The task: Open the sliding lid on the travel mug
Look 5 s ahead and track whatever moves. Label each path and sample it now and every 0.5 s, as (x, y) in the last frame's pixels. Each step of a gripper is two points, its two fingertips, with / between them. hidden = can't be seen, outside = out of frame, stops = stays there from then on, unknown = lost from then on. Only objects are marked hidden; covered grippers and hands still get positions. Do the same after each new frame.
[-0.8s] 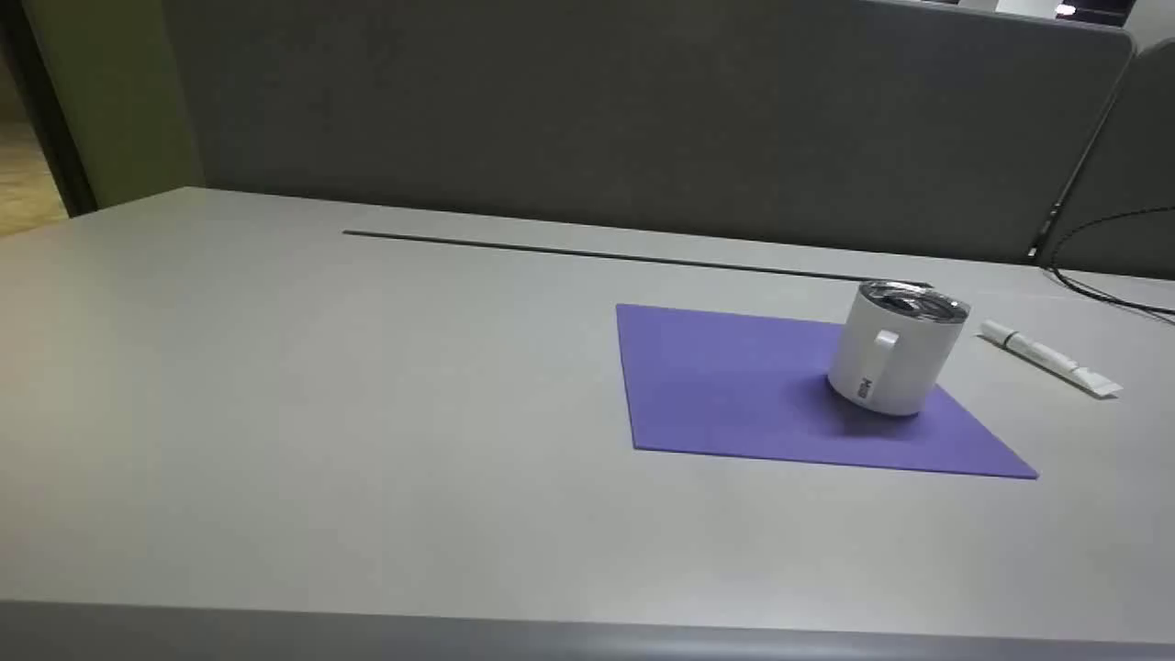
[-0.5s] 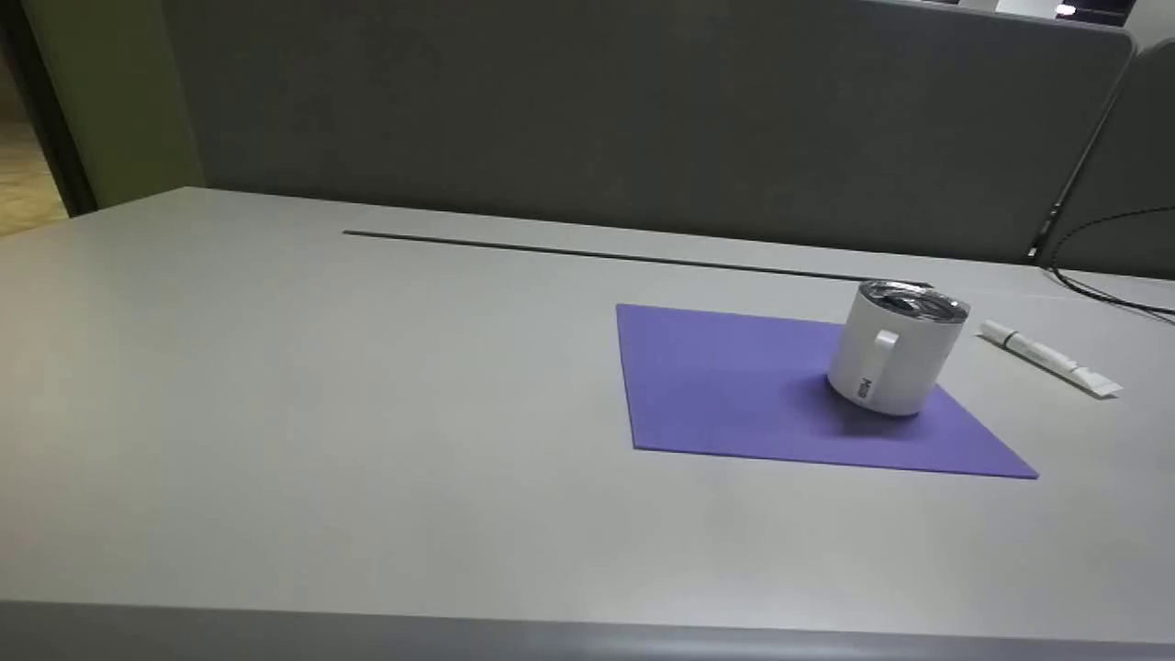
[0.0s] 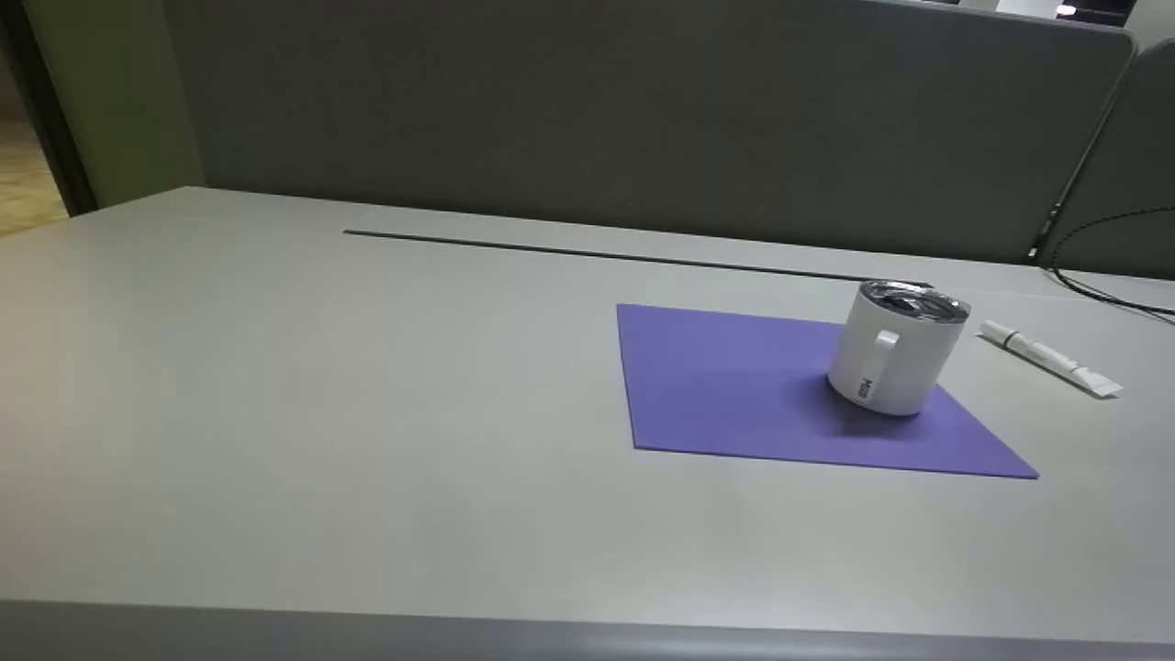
black robot gripper: outside (1002, 13)/(1160, 9) (987, 54)/(1132, 53) (970, 99)/(1101, 99) (924, 169)/(1011, 170) (868, 251)/(895, 252) (877, 287)/(888, 291) (881, 294)/(892, 298) (880, 297)/(891, 300) (897, 297)/(909, 301) (895, 294)/(907, 298)

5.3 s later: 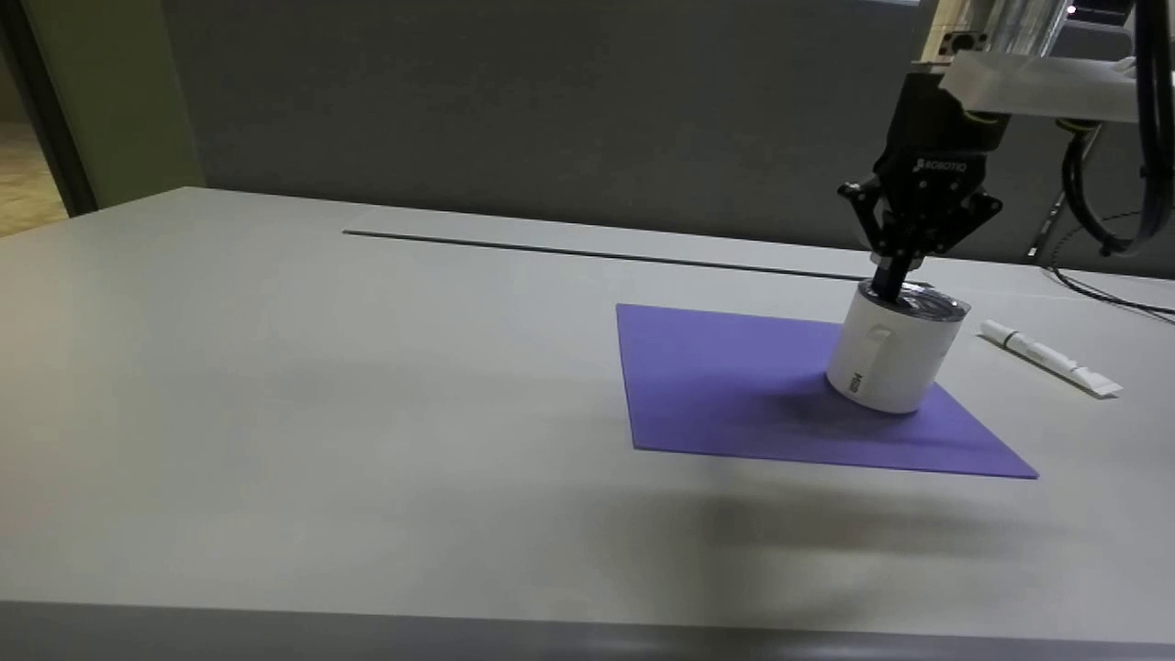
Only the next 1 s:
black robot gripper: (878, 296)/(889, 299) (881, 196)/(894, 200) (920, 106)/(976, 113)

